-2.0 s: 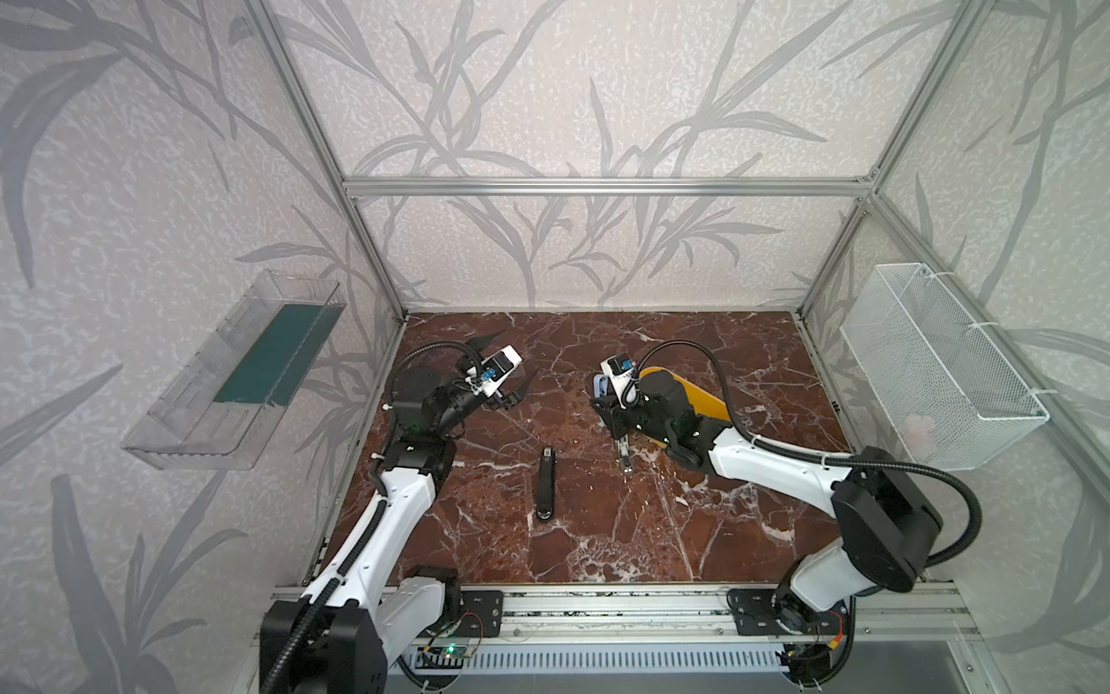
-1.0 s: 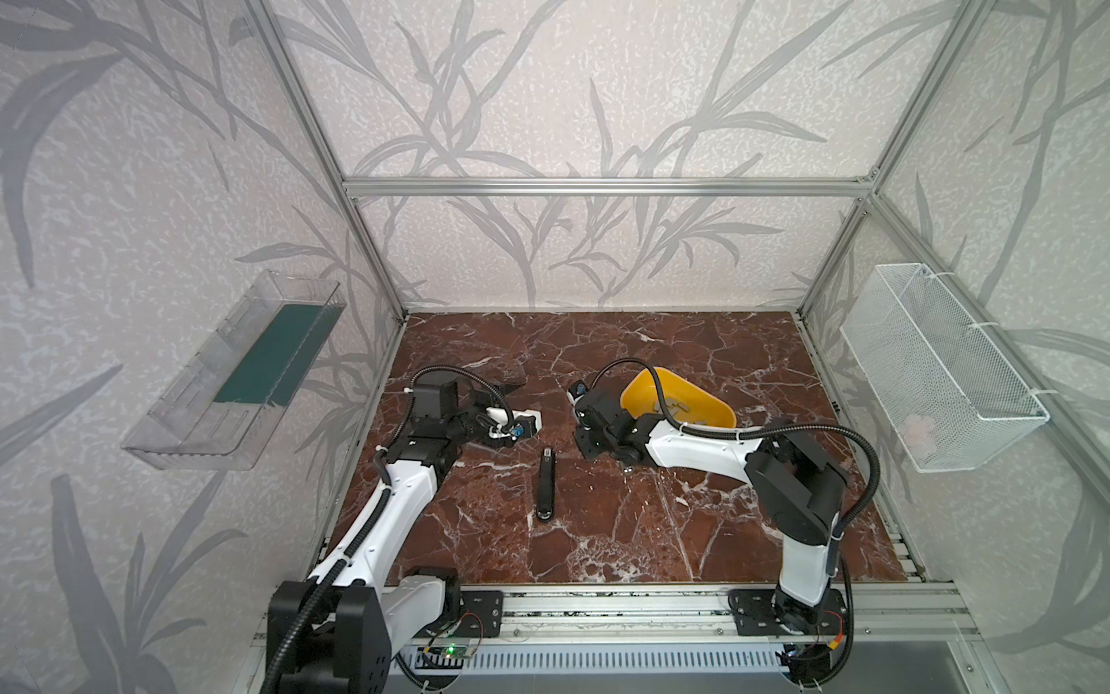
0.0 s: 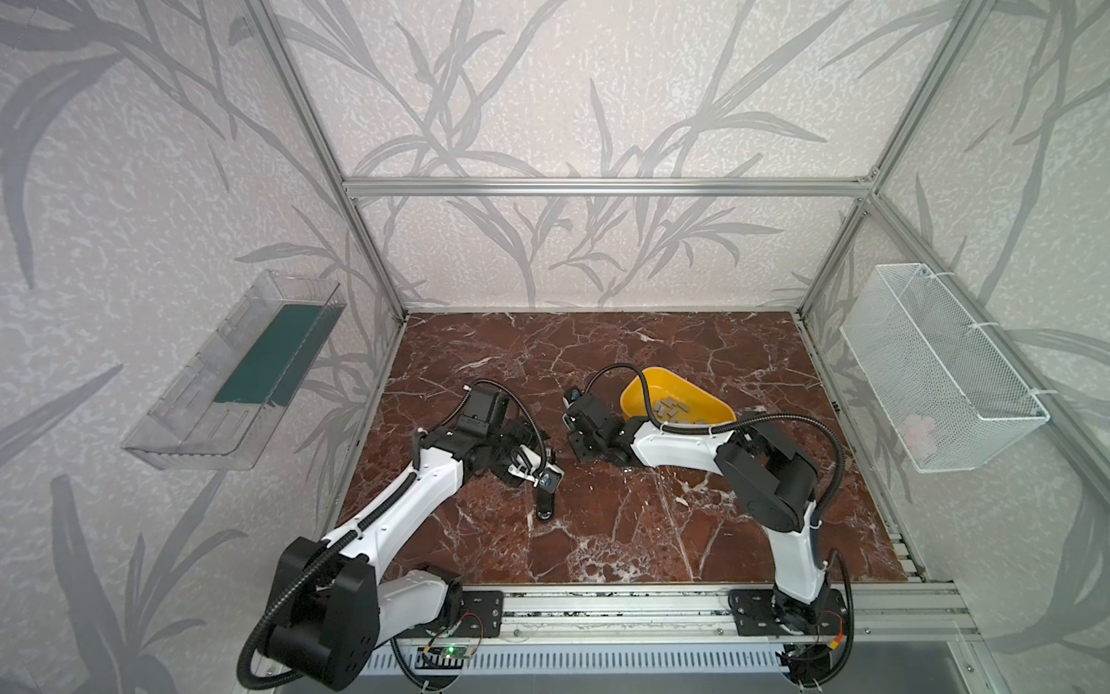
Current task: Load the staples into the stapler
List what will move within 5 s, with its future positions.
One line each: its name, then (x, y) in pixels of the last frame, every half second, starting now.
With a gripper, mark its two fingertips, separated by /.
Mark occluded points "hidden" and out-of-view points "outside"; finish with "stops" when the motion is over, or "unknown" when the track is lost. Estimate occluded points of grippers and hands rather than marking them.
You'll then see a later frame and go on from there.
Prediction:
black stapler: (545, 482) (545, 482) (545, 482) (545, 482) (545, 482) (544, 480) (542, 474) (545, 437) (553, 421) (562, 422) (570, 431)
robot's left gripper: (551, 440)/(535, 470) (565, 464)/(543, 489) (575, 480)/(553, 503) (582, 485)/(562, 507) (582, 489)/(564, 509) (581, 494)/(565, 511) (578, 498)/(571, 506) (568, 429)/(565, 440) (570, 414)/(570, 425) (578, 421)/(577, 432) (583, 437)/(581, 449)
robot's right gripper: (573, 438)/(589, 429) (586, 428)/(607, 417) (595, 426)/(617, 416) (594, 424)/(616, 414) (594, 423)/(616, 414) (594, 423)/(616, 414) (598, 425)/(620, 416) (609, 423)/(632, 415) (606, 433)/(618, 421) (595, 441)/(607, 428) (590, 432)/(603, 422)

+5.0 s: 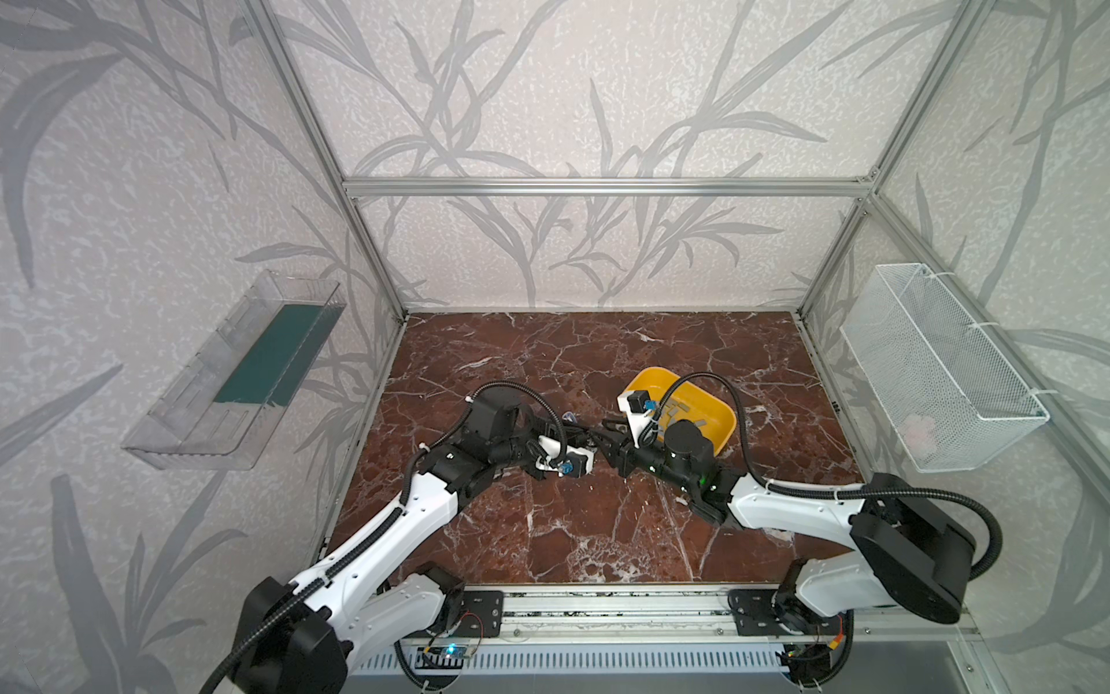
robot's left gripper: (583, 437)/(581, 448) (581, 426)/(580, 438) (580, 423)/(581, 435) (573, 420)/(574, 432) (570, 418)/(571, 430) (587, 446)/(585, 459) (581, 449)/(579, 461) (574, 447)/(573, 460) (564, 442)/(564, 456) stops
robot's right gripper: (590, 432)/(602, 422) (585, 420)/(594, 414) (592, 416)/(594, 414) (606, 419)/(616, 412) (623, 435)/(635, 420) (596, 463)/(605, 444) (580, 461)/(587, 445) (578, 460)/(584, 446) (573, 459)/(578, 444) (573, 470)/(579, 451) (573, 467)/(574, 458)

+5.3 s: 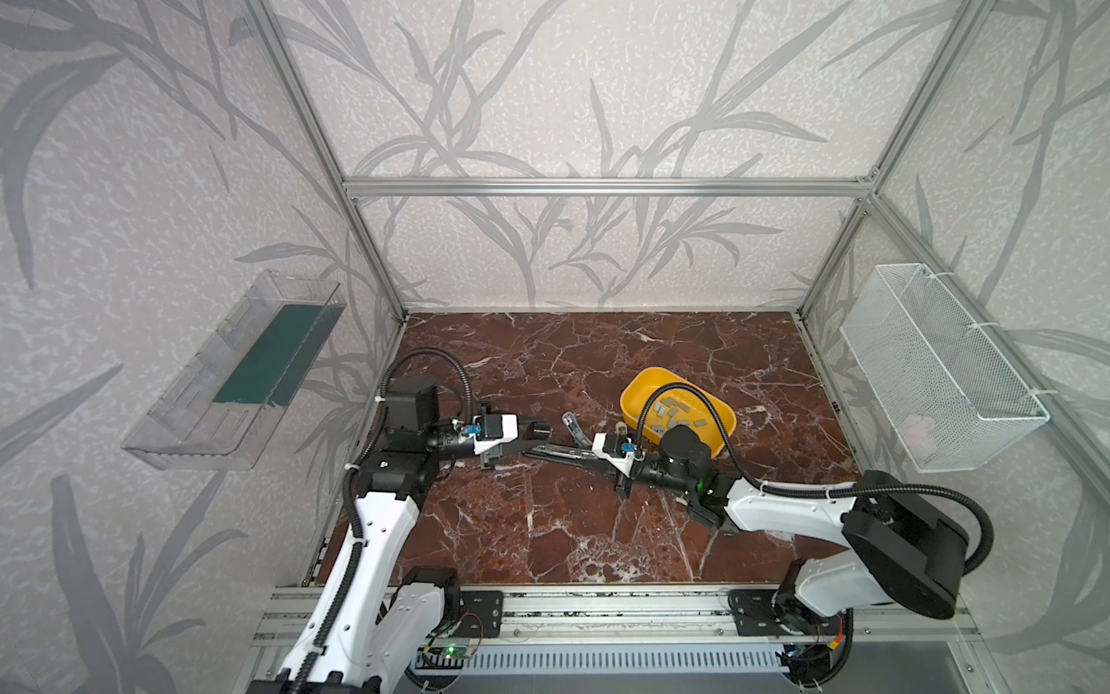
black stapler: (564, 453) (555, 442) (553, 447) (552, 447) (549, 430) stops
robot's left gripper: (543, 424)/(544, 439) (510, 397)/(514, 412) (474, 359)/(494, 389) (455, 332)/(486, 362) (454, 327)/(488, 354) (438, 308)/(484, 331) (428, 343)/(457, 325) (481, 375)/(515, 356) (539, 349)/(576, 342) (550, 334)/(588, 331) (552, 334)/(590, 332)
robot's right gripper: (576, 463)/(578, 454) (591, 463)/(593, 455) (596, 470)/(598, 462) (577, 464)/(581, 458) (565, 450)/(571, 445) (559, 453)/(570, 445) (567, 440)/(583, 430) (643, 372)/(660, 370) (674, 404)/(688, 403) (681, 425)/(694, 424) (683, 432)/(692, 431)

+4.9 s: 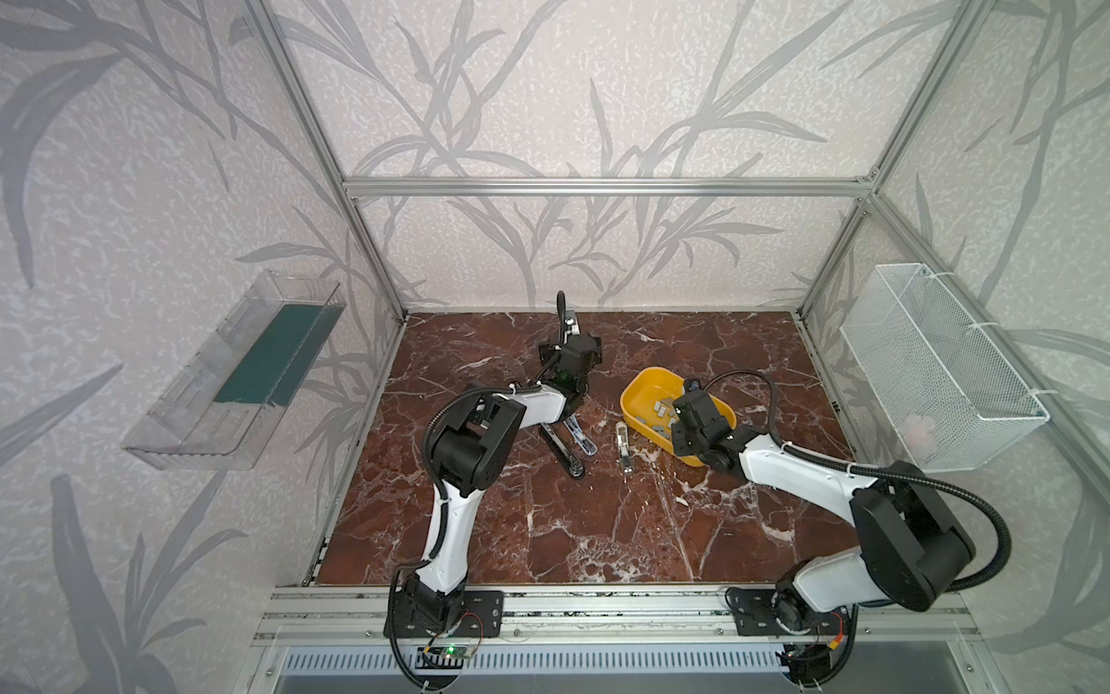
robot's left gripper: (553, 335)/(590, 333) (562, 329)/(600, 329) (565, 322)/(602, 323) (555, 332)/(594, 335) (484, 344)/(526, 340) (472, 389)/(513, 380) (486, 384)/(522, 372) (545, 359)/(579, 352) (550, 344)/(587, 340) (557, 338)/(594, 336) (560, 338)/(597, 339)
robot's right gripper: (683, 429)/(694, 428) (677, 437)/(685, 436) (672, 441)/(679, 440) (665, 445)/(671, 444) (663, 434)/(672, 433) (674, 431)/(687, 429) (677, 443)/(694, 441) (670, 451)/(686, 449) (672, 451)/(686, 449) (682, 442)/(696, 441) (679, 415)/(689, 415)

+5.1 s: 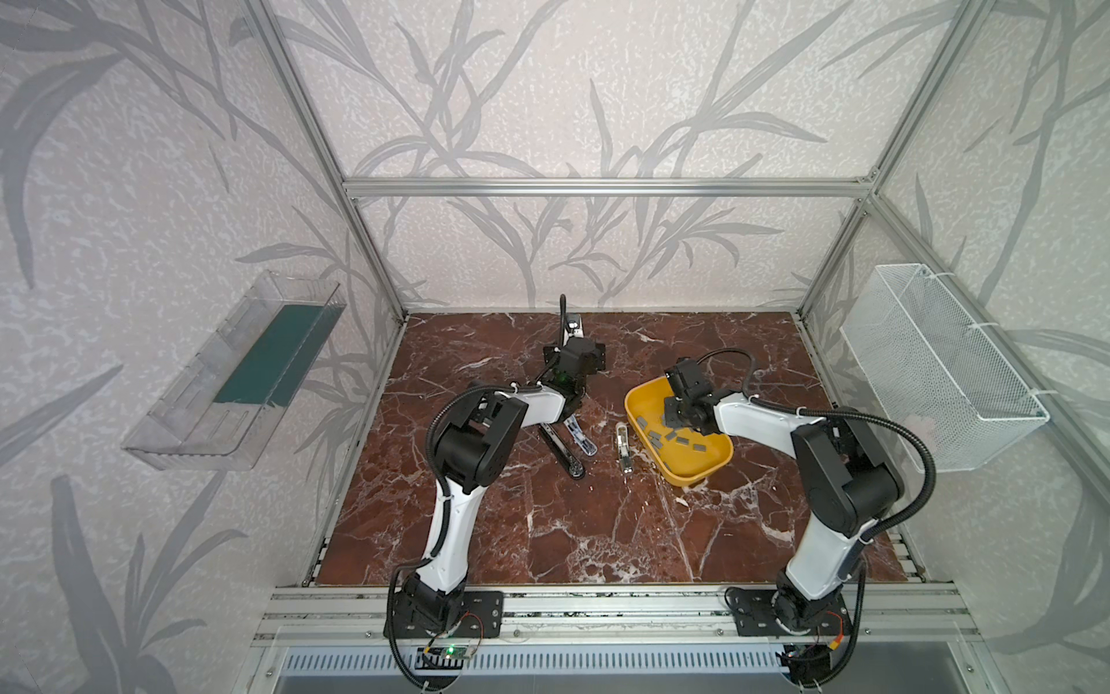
robot's left gripper: (561, 338)/(598, 339) (563, 338)/(600, 340) (564, 338)/(601, 340) (566, 336)/(603, 339) (569, 339)/(606, 344) (548, 331)/(585, 335) (551, 342)/(586, 348) (547, 340)/(583, 350) (538, 339)/(575, 349) stops
robot's right gripper: (677, 411)/(686, 410) (679, 409)/(687, 409) (683, 418)/(691, 418) (685, 416)/(695, 416) (684, 416)/(687, 416) (672, 420)/(673, 420) (681, 422)/(682, 422) (677, 429)/(684, 429) (684, 443)/(688, 442) (678, 437)/(691, 434) (674, 438)/(688, 434)

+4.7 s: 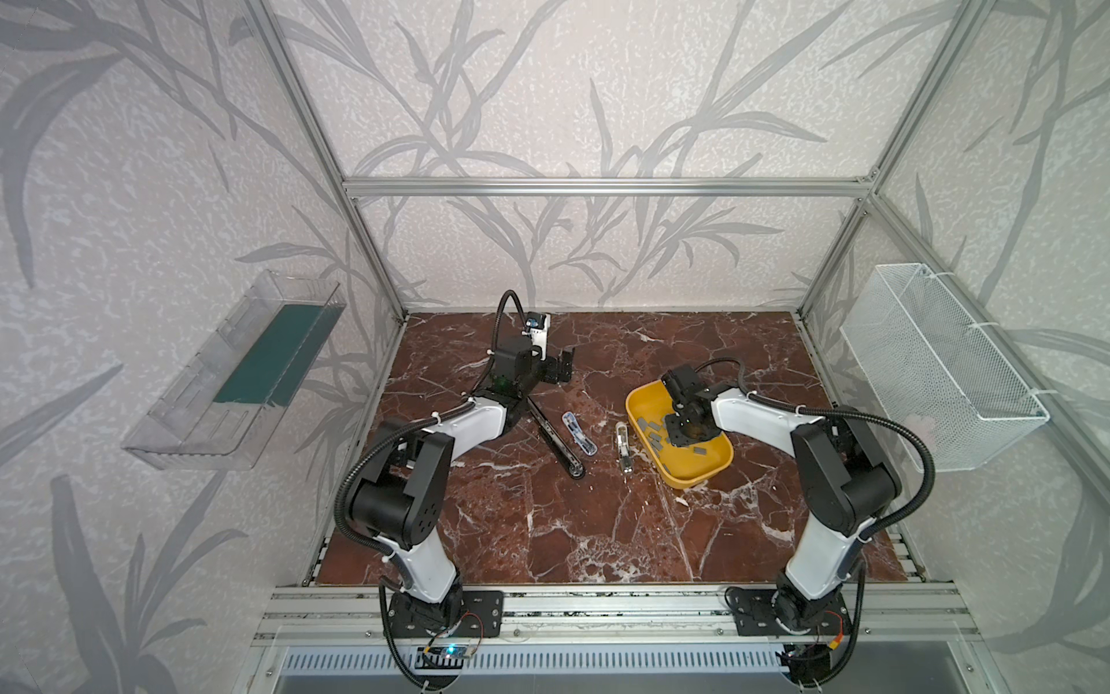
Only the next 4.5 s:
robot's left gripper: (536, 339)/(573, 349) (536, 339)/(572, 349) (535, 338)/(572, 348) (535, 338)/(572, 348) (535, 339)/(571, 349) (534, 340)/(571, 350) (534, 339)/(571, 349) (529, 340)/(566, 346) (520, 348)/(558, 346) (532, 390)/(565, 395)
robot's right gripper: (678, 437)/(692, 434) (673, 439)/(688, 435) (666, 436)/(682, 432) (667, 438)/(685, 437) (669, 434)/(683, 436) (668, 426)/(680, 427) (674, 425)/(682, 425) (675, 424)/(680, 424) (688, 403)/(694, 404) (629, 457)/(634, 455)

